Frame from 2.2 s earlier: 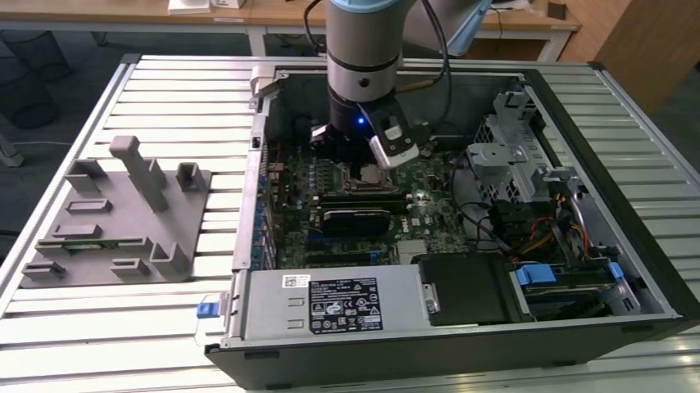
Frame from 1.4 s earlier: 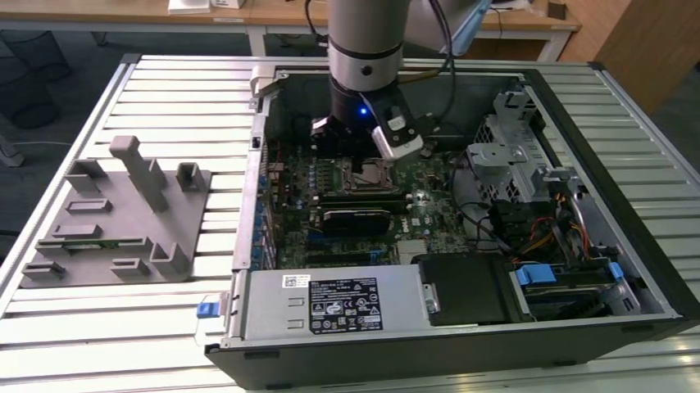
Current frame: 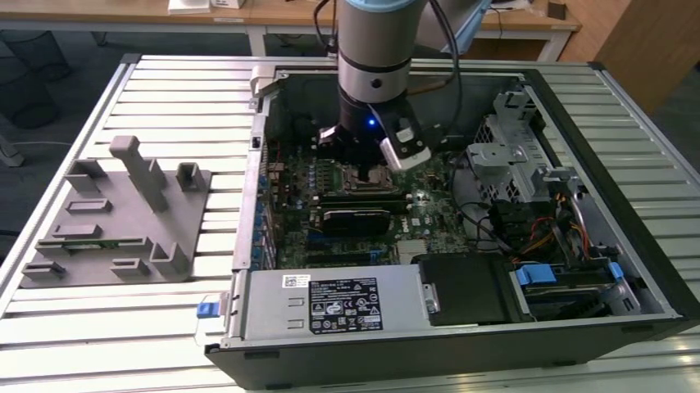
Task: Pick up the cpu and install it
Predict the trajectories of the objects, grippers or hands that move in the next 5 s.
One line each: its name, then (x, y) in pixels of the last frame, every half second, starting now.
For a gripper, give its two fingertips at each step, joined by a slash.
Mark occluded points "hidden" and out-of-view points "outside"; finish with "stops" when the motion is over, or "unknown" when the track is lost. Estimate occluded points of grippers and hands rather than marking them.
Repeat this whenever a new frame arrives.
gripper: (363, 182)/(362, 182) (359, 186)/(358, 186) (353, 190)/(353, 190) (352, 194)/(352, 194) (351, 194)/(351, 194) (349, 192)/(349, 192) (349, 195)/(348, 195) (347, 197)/(347, 197) (343, 195)/(343, 195) stops

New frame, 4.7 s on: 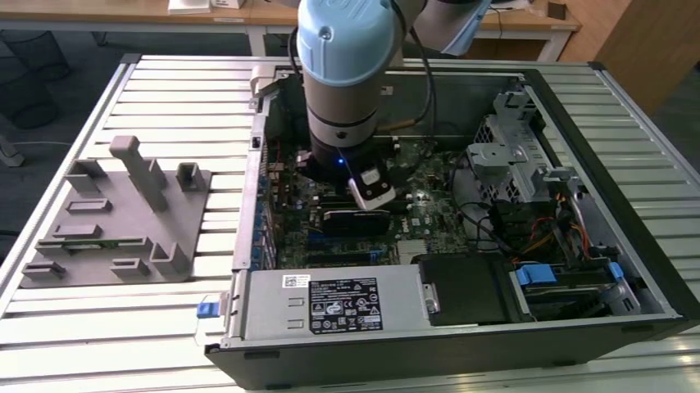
gripper: (342, 194)/(341, 194) (341, 193)/(341, 193) (341, 194)/(341, 193) (341, 189)/(340, 189) (341, 189)/(340, 189) (341, 186)/(341, 186) (341, 179)/(341, 179) (341, 173)/(341, 173) (342, 170)/(342, 170) (346, 172)/(345, 172) (351, 173)/(350, 173)

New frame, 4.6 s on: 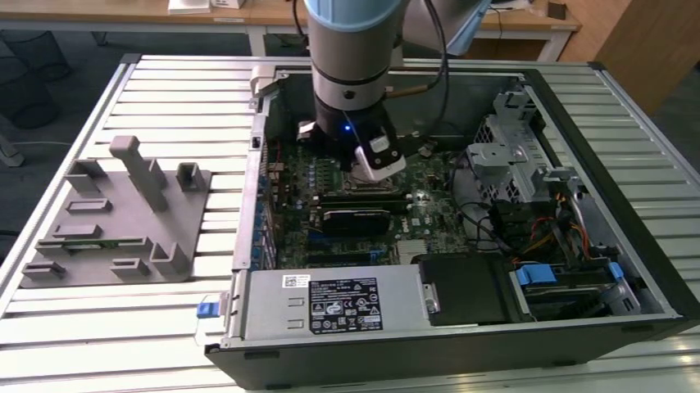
gripper: (346, 172)/(346, 172) (352, 173)/(352, 173) (359, 174)/(359, 174) (361, 177)/(361, 177) (361, 181)/(361, 181) (360, 186)/(360, 186) (355, 189)/(354, 189) (352, 192)/(351, 192) (349, 193)/(348, 192) stops

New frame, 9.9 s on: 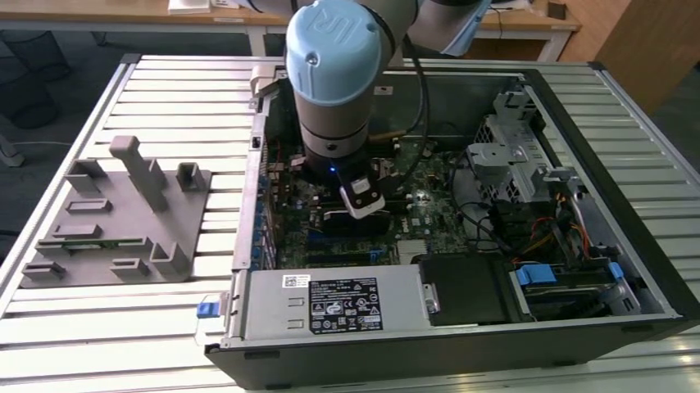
gripper: (337, 195)/(337, 195) (338, 196)/(337, 196) (338, 197)/(338, 197) (338, 198)/(338, 198) (338, 193)/(338, 193) (339, 185)/(338, 185) (339, 178)/(338, 178) (339, 178)/(338, 178) (341, 177)/(341, 177) (350, 176)/(349, 175) (352, 168)/(352, 168)

